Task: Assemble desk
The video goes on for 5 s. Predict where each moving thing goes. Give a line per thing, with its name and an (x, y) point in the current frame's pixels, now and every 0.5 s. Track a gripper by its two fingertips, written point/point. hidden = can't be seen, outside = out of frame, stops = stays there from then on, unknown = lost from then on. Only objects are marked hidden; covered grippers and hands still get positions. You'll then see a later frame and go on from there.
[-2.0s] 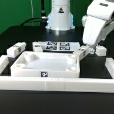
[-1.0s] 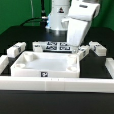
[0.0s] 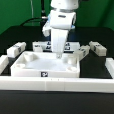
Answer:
white square tabletop: (48, 64) (47, 64) (47, 64) (49, 65) (59, 68) (68, 69) (78, 70) stops
gripper: (60, 56)/(62, 48) (59, 61)/(60, 53) (59, 57)/(60, 56) (59, 57)/(60, 56) (69, 59)/(69, 58) (85, 61)/(85, 60) (85, 61)/(85, 60) (84, 63)/(84, 55) (84, 48)/(88, 42) (87, 47)/(91, 41) (86, 46)/(97, 42)

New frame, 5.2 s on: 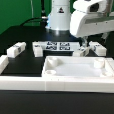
white table leg with tags: (98, 49) (98, 49) (98, 49) (98, 49) (98, 49) (98, 49) (98, 49) (98, 49) (98, 49) (98, 49) (99, 46)
gripper: (87, 46)/(101, 43) (88, 46)/(104, 44) (95, 45)/(110, 44) (95, 45)/(110, 43) (95, 42)/(109, 40) (97, 44)/(111, 42) (95, 46)/(109, 44) (95, 48)/(108, 46) (94, 50)/(107, 49) (97, 50)/(103, 49) (99, 49)/(105, 48)

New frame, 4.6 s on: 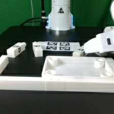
white table leg with tags: (99, 49) (100, 45) (101, 41) (102, 37) (105, 33) (106, 28) (109, 29) (111, 29) (113, 29) (113, 31) (113, 40)
gripper: (97, 50)/(103, 49) (100, 46)/(106, 45) (100, 38)/(106, 37) (101, 33)/(108, 32) (104, 26)/(111, 26) (106, 23)/(113, 23) (109, 21)/outside (109, 21)/outside (111, 20)/outside (112, 20)/outside (110, 28)/outside

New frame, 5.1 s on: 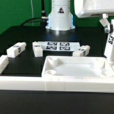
white table leg with tags: (113, 42) (113, 42) (111, 47) (110, 50) (110, 51) (110, 51) (109, 52) (110, 54) (110, 56) (110, 58) (110, 58)
gripper: (111, 31)/outside (113, 31)/outside (110, 37)/outside (107, 41)/outside (108, 41)/outside (109, 42)/outside (107, 42)/outside (108, 44)/outside (108, 47)/outside (108, 48)/outside (103, 49)/outside

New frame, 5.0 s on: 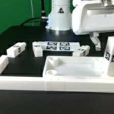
gripper: (103, 49)/outside (103, 39)/outside (102, 41)/outside (105, 40)/outside (101, 45)/outside (99, 45)/outside (103, 47)/outside (107, 47)/outside (106, 46)/outside (106, 45)/outside (107, 45)/outside

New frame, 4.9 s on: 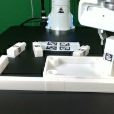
gripper: (107, 45)/outside (103, 44)/outside (102, 46)/outside (103, 48)/outside (106, 49)/outside (109, 48)/outside (110, 48)/outside (106, 48)/outside (105, 47)/outside (106, 46)/outside (108, 46)/outside

